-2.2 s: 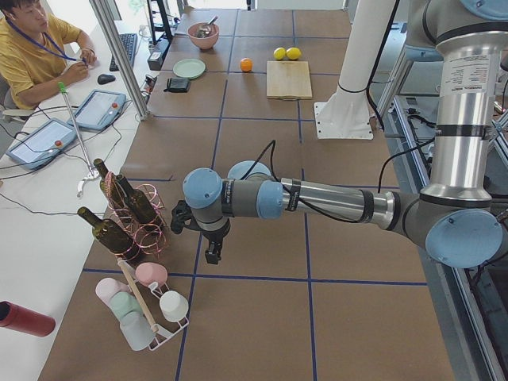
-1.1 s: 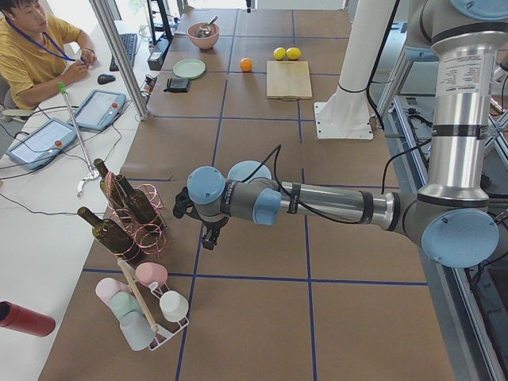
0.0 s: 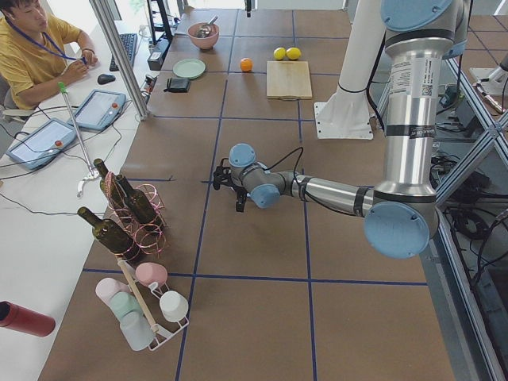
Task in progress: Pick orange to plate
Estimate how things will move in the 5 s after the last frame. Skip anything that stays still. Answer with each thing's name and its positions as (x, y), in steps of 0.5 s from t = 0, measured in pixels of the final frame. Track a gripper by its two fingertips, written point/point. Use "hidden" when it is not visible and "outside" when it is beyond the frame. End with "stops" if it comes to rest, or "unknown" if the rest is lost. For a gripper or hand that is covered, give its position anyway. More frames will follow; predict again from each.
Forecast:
light blue plate: (249, 178) (249, 178) (249, 178) (248, 158) (246, 132) (245, 112) stops
left gripper: (240, 212)/(240, 206) (243, 207)/(244, 201) (246, 203)/(247, 197) (245, 179)/(246, 174) (243, 149)/(244, 145) (242, 126)/(242, 122) (243, 127)/(244, 123) stops
right gripper: (248, 17)/(248, 15) (248, 18)/(248, 15) (248, 18)/(248, 16) (248, 18)/(248, 16) (248, 18)/(248, 16) (248, 19)/(248, 17) (247, 25)/(247, 22) (247, 30)/(247, 27) (247, 39)/(247, 36) (246, 50)/(246, 46) (246, 62)/(246, 57)

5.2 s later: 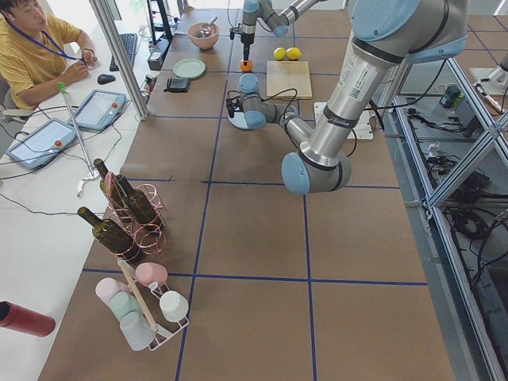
orange: (246, 65) (246, 65) (244, 74) (241, 85) (239, 95) (243, 105) (245, 109) stops
left gripper: (246, 128)/(247, 124) (246, 127)/(247, 123) (249, 127)/(250, 123) (252, 127)/(253, 122) (256, 127)/(256, 122) (256, 129)/(256, 124) (255, 130)/(256, 125) (255, 130)/(255, 125) (254, 130)/(255, 125) (247, 141)/(248, 136) (223, 181)/(222, 176)
right gripper: (246, 66)/(246, 61) (246, 68)/(246, 63) (244, 78)/(244, 72) (241, 88)/(241, 82) (239, 99)/(239, 93) (243, 109)/(243, 103) (244, 113)/(245, 107) (245, 116)/(247, 109) (245, 115)/(246, 109) (244, 103)/(246, 96) (244, 61)/(244, 57)

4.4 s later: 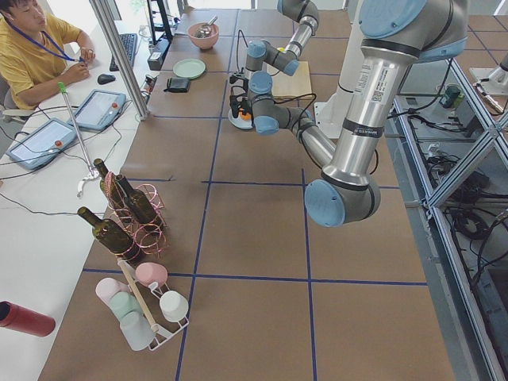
left gripper: (254, 129)/(255, 125) (230, 169)/(230, 164) (206, 209)/(205, 204) (193, 235)/(190, 229) (192, 244)/(187, 238) (195, 248)/(191, 242) (199, 251)/(197, 245) (209, 254)/(209, 247) (214, 257)/(215, 250) (216, 260)/(218, 253) (219, 263)/(220, 256)
right gripper: (245, 115)/(246, 108) (244, 73)/(245, 68) (243, 32)/(244, 28) (245, 9)/(245, 6) (249, 7)/(249, 4) outside outside outside outside outside (251, 7)/(251, 5)

